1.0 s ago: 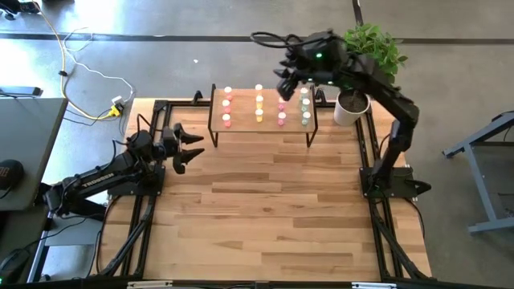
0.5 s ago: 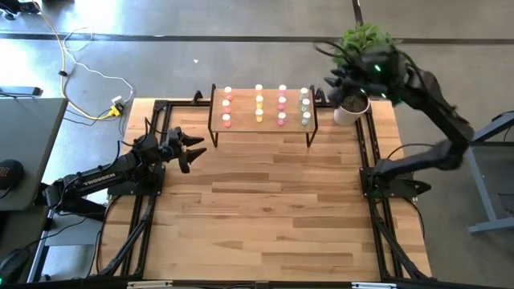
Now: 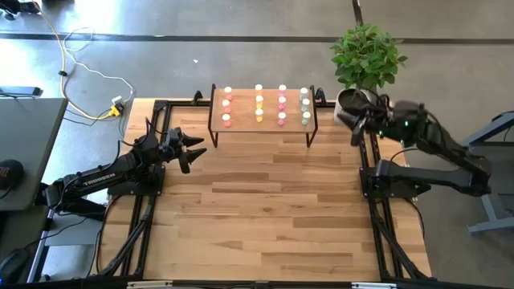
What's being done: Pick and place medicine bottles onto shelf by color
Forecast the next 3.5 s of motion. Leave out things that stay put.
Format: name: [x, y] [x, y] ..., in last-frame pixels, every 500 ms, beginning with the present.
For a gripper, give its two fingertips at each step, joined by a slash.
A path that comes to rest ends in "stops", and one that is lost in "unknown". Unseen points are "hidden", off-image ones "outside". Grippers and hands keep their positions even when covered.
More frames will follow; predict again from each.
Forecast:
robot's right gripper: [336, 113]/[341, 107] [324, 140]/[326, 135] [318, 150]/[320, 145] stops

